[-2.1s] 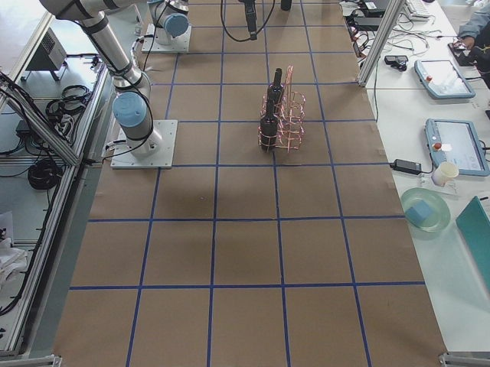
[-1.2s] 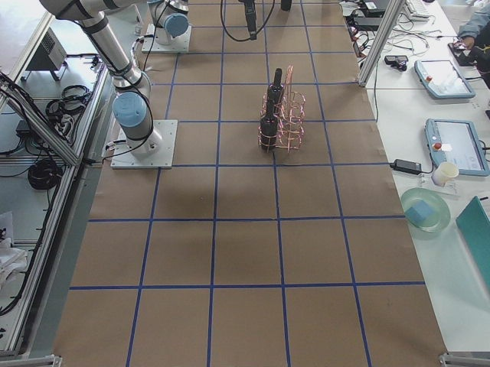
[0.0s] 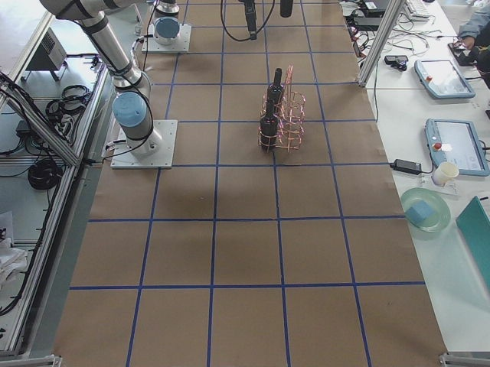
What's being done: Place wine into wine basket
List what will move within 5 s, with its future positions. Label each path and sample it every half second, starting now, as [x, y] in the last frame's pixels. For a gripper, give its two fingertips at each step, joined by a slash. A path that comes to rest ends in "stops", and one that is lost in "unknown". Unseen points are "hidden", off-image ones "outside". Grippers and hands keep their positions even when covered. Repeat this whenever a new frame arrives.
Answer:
dark wine bottle: [286, 5] [272, 17] [258, 30] [253, 35] [251, 38] stops
robot's left gripper: outside outside [258, 11]/[259, 14] [250, 20]/[251, 23] [249, 22]/[249, 26] [249, 21]/[250, 26] [254, 3]/[256, 12] outside outside stops
robot's right gripper: [253, 28]/[254, 42] [253, 28]/[254, 42] [253, 28]/[254, 42] [253, 28]/[254, 42] [252, 29]/[253, 43] [250, 30]/[251, 43] [250, 30]/[251, 44] [249, 27]/[250, 42] [250, 22]/[250, 35] [247, 19]/[247, 31] [250, 7]/[248, 19]

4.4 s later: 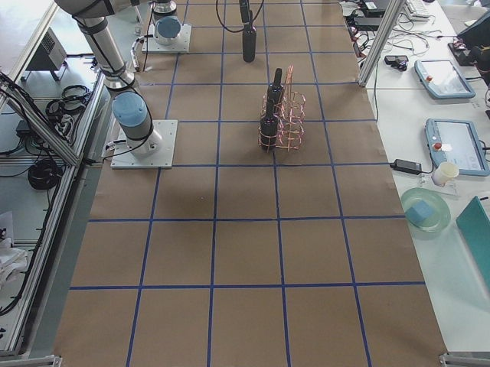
robot's right gripper: [247, 20]/[247, 32] [250, 8]/[248, 20] [248, 6]/[245, 18] [249, 11]/[245, 22] [252, 17]/[249, 28] [254, 18]/[251, 29] [253, 20]/[250, 30] [252, 23]/[250, 31] [251, 24]/[249, 30] [250, 25]/[249, 29] [252, 18]/[251, 22]

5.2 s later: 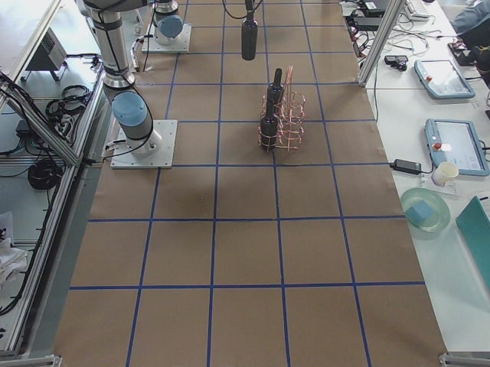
dark wine bottle: [249, 36] [253, 49] [257, 61] [263, 72] [269, 83] [275, 93] [276, 95] [277, 99] [275, 103] [273, 107] [271, 111]
robot's right gripper: [252, 17]/[251, 21] [241, 27]/[240, 31] [258, 36]/[257, 41] [267, 52]/[266, 57] [275, 64]/[275, 70] [279, 70]/[278, 76] [280, 74]/[279, 79] [281, 80]/[281, 85] [279, 87]/[279, 93] [276, 91]/[275, 96] [274, 93]/[274, 99]

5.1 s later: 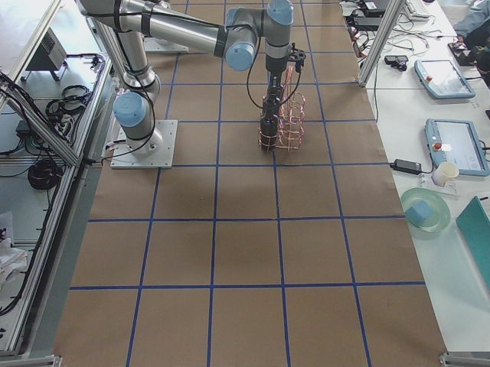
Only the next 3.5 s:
robot's right gripper: [274, 94]/[273, 100] [278, 82]/[277, 95] [268, 48]/[267, 63] [255, 35]/[258, 49] stops

